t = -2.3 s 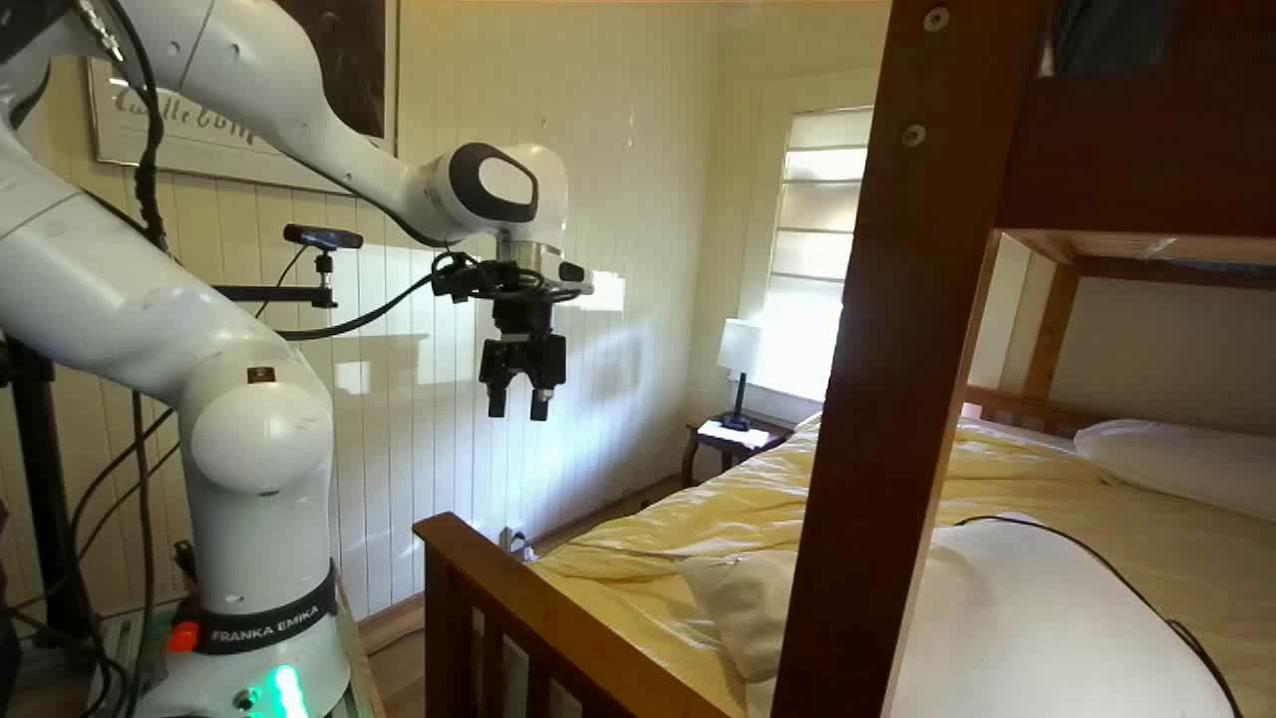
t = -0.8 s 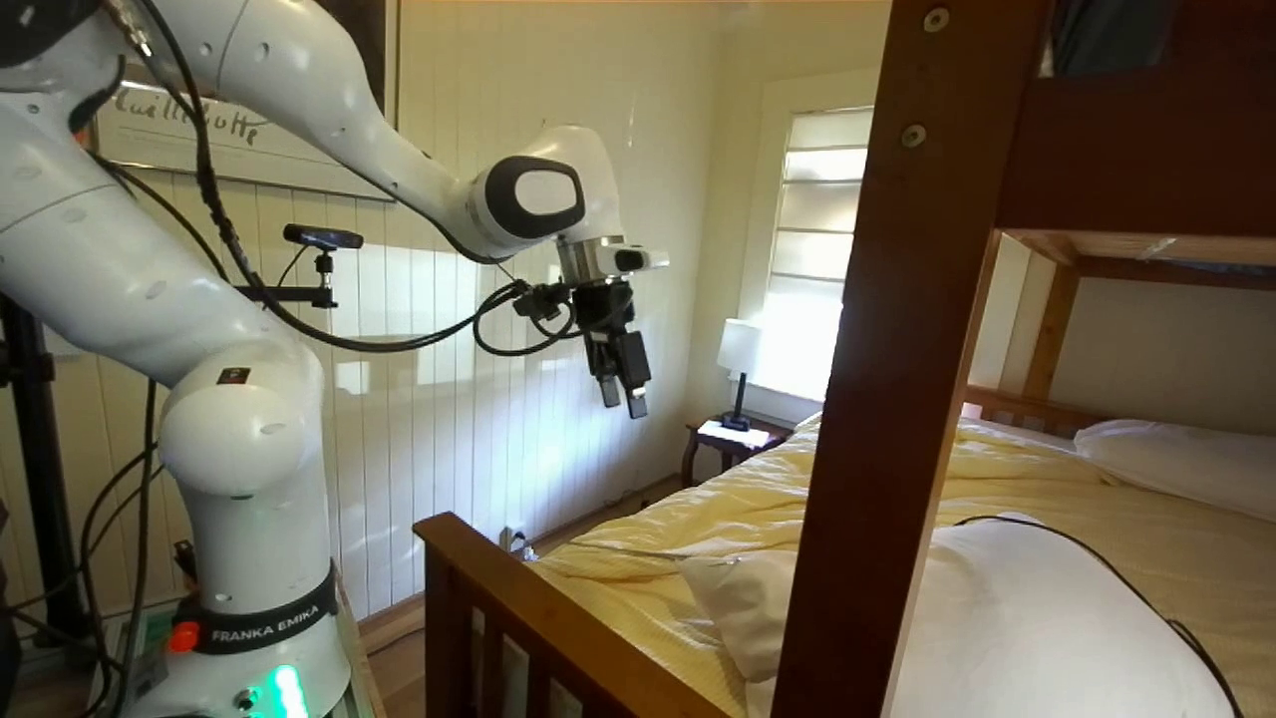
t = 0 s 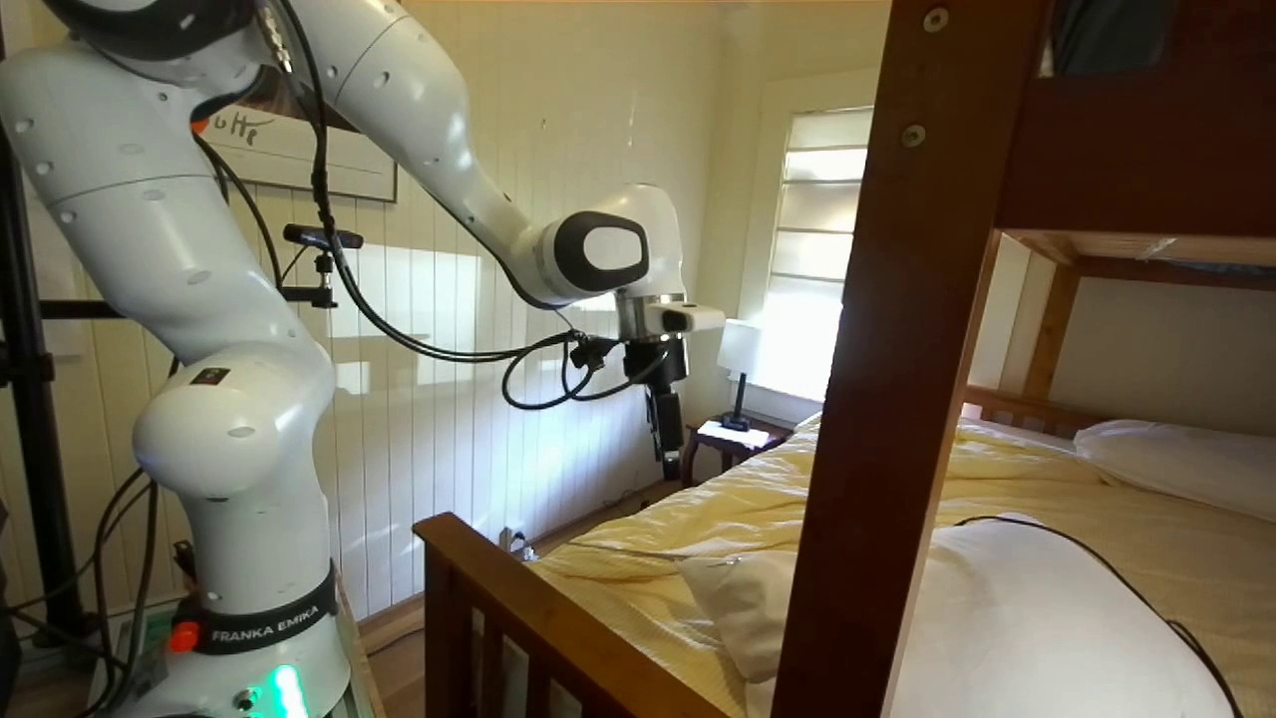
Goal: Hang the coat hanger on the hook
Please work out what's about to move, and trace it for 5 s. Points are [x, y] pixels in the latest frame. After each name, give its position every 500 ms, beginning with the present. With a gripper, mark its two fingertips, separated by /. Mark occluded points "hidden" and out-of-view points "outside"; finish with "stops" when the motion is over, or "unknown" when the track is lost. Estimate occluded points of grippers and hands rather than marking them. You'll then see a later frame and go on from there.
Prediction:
white coat hanger: [660, 562] [660, 562] [660, 562] [660, 562] [660, 562] [660, 562] [648, 546] [632, 543] [608, 586] stops
gripper: [675, 479]/[666, 462] [680, 514]/[686, 491] [670, 559]/[676, 536] [674, 565]/[678, 545] [678, 574]/[681, 557] [676, 575]/[678, 568] [668, 553]/[668, 550] [661, 513]/[659, 511] [647, 453]/[640, 456] [677, 458]/[663, 461] [675, 505]/[649, 496]

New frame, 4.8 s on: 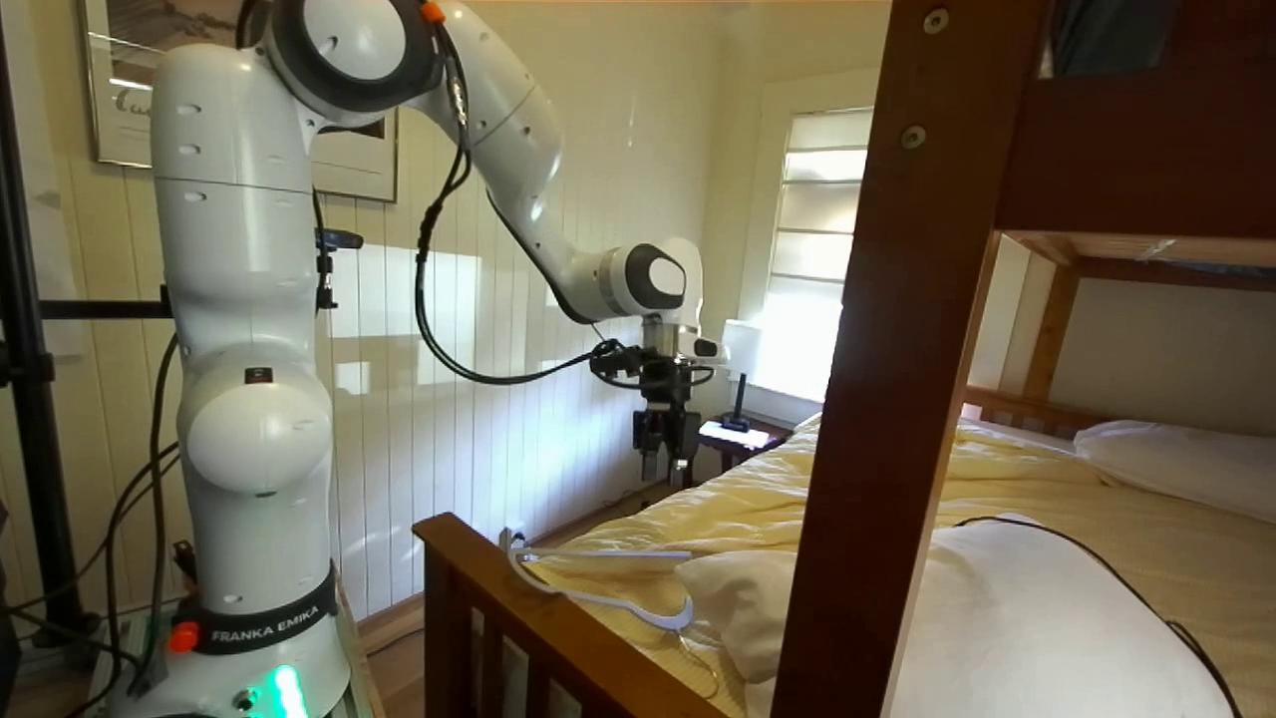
white coat hanger: [616, 586] [616, 586] [618, 588] [620, 590] [615, 550] [610, 501] [630, 460] [690, 432] [733, 391] [776, 464] [818, 494]
gripper: [676, 485]/[653, 480] [663, 536]/[638, 525] [648, 555]/[626, 545] [638, 564]/[627, 559] [638, 552]/[636, 551] [619, 462]/[617, 462] [641, 433]/[639, 434] [704, 407]/[702, 409] [753, 368]/[752, 372] [791, 426]/[791, 429] [804, 457]/[803, 460]

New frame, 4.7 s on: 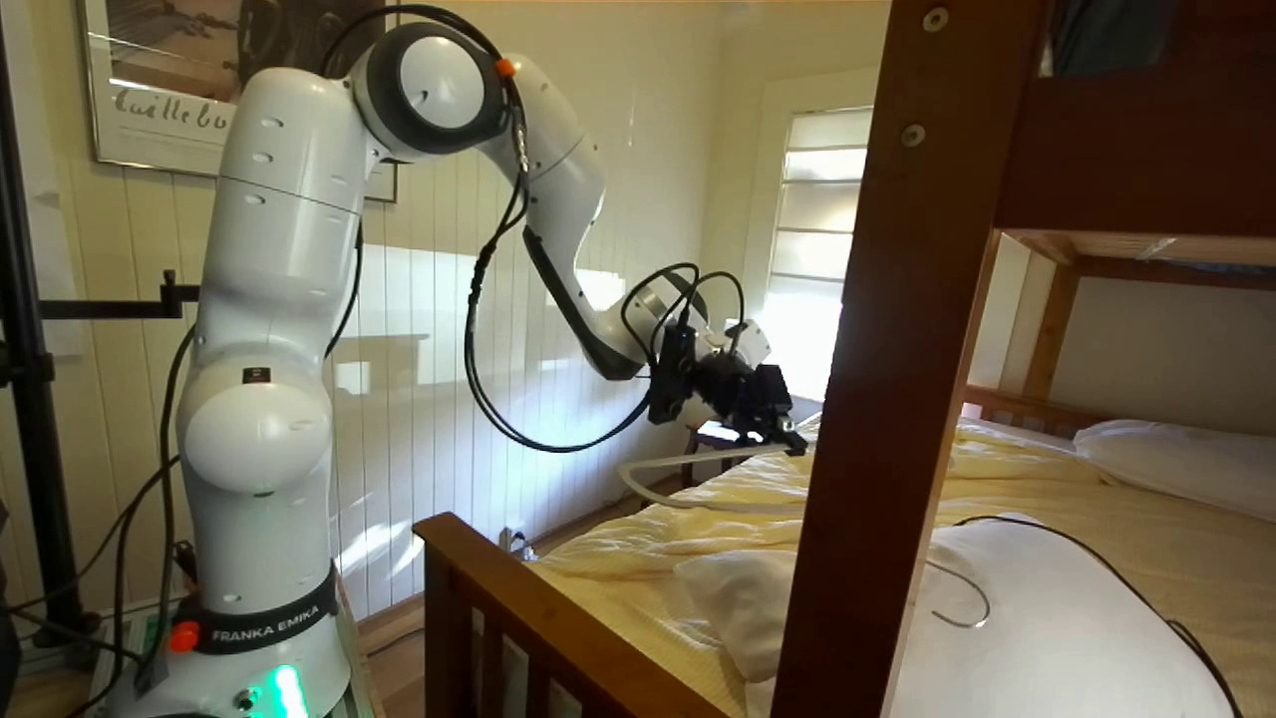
white coat hanger: [795, 497] [829, 493] [872, 524] [916, 558] [917, 586] stops
gripper: [802, 446]/[801, 450] [819, 448]/[818, 451] [864, 434]/[862, 437] [901, 447]/[898, 458] [893, 435]/[877, 479] [877, 353]/[849, 413] [881, 347]/[853, 406] [895, 359]/[868, 406] [895, 355]/[874, 393] [886, 366]/[875, 398] [879, 414]/[889, 431]

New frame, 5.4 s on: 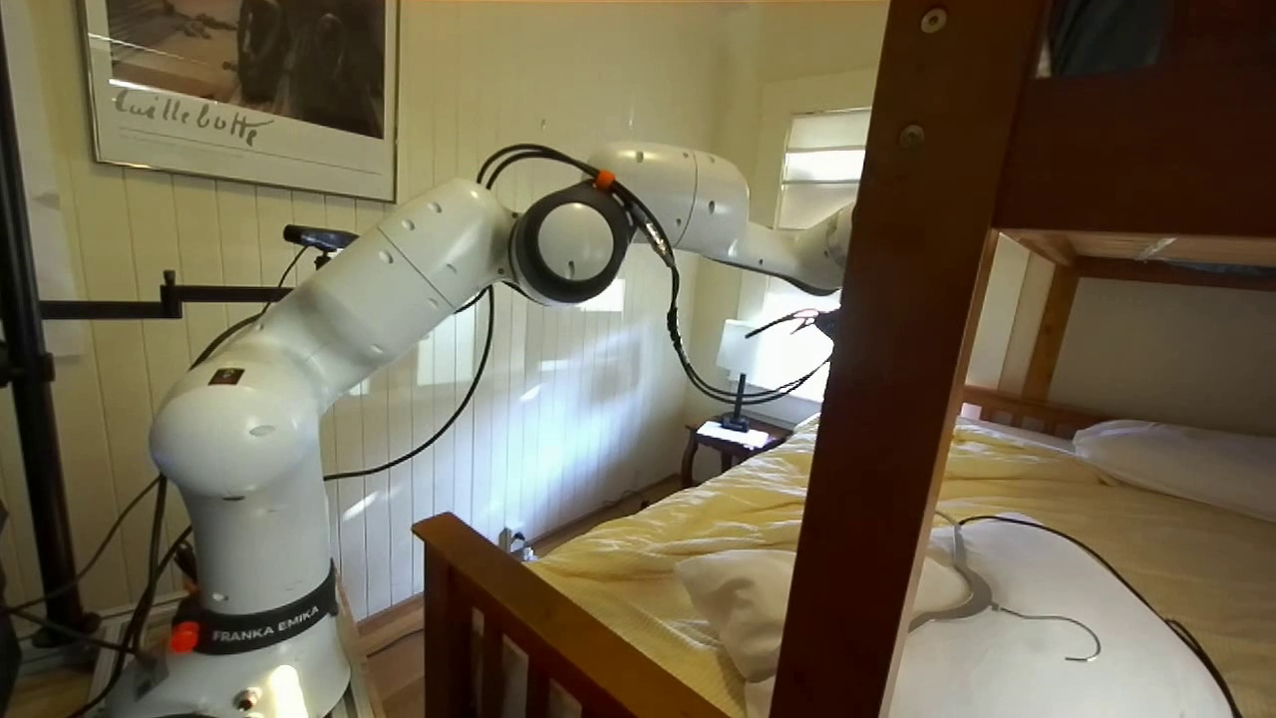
white coat hanger: [917, 586] [917, 586] [917, 586] [917, 586] [917, 586] [917, 586] [915, 586] [899, 563] [881, 523] [886, 486] [900, 428]
gripper: [889, 452]/[912, 465] [889, 462]/[928, 468] [913, 499]/[968, 495] [931, 510]/[999, 505] [921, 528]/[993, 531] [933, 542]/[992, 550] [946, 552]/[963, 555] [930, 530]/[941, 531] [866, 477]/[874, 477] [853, 452]/[859, 450] [840, 397]/[844, 394]

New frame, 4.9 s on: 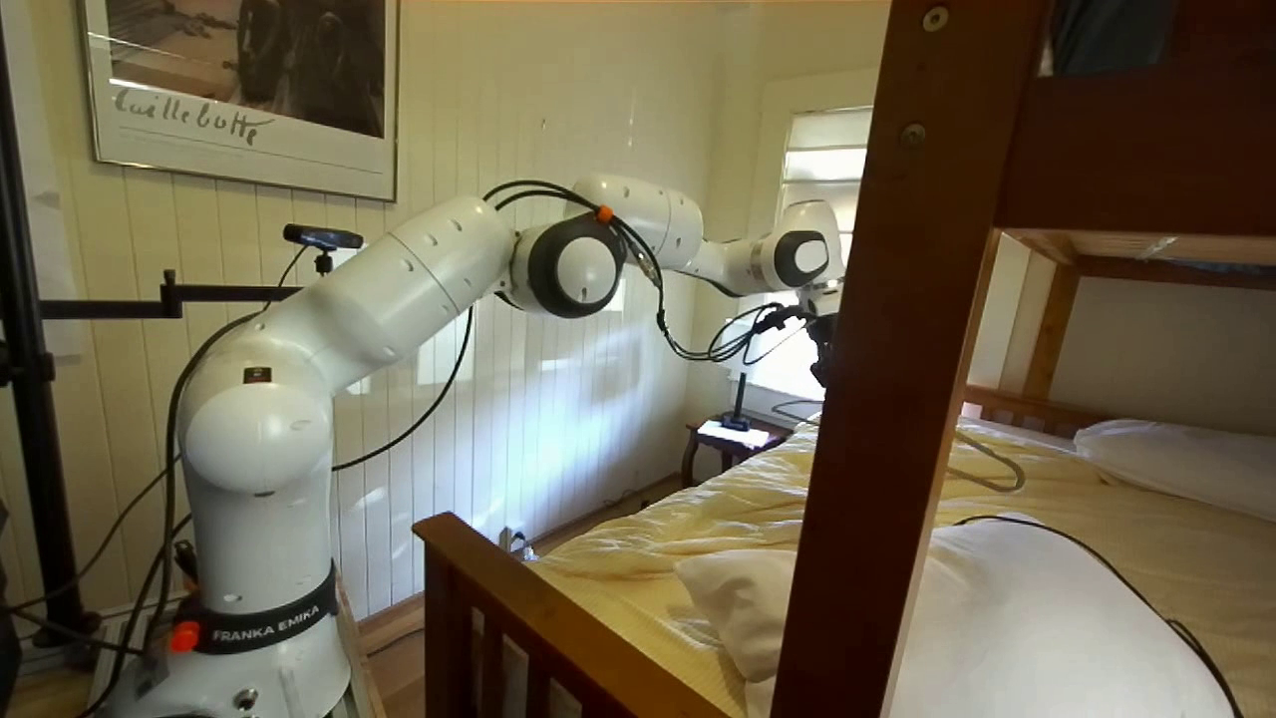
white coat hanger: [899, 439] [904, 358] [913, 307] [920, 269] [925, 248] [920, 239] [922, 222] [935, 204] [946, 203] [951, 237] [953, 292]
gripper: [843, 405]/[846, 402] [834, 336]/[835, 332] [844, 298]/[845, 292] [852, 251]/[853, 244] [866, 223]/[868, 216] [858, 217]/[861, 210] [873, 178]/[877, 171] [910, 149]/[915, 142] [925, 140]/[931, 133] [932, 167]/[938, 160] [906, 235]/[930, 207]

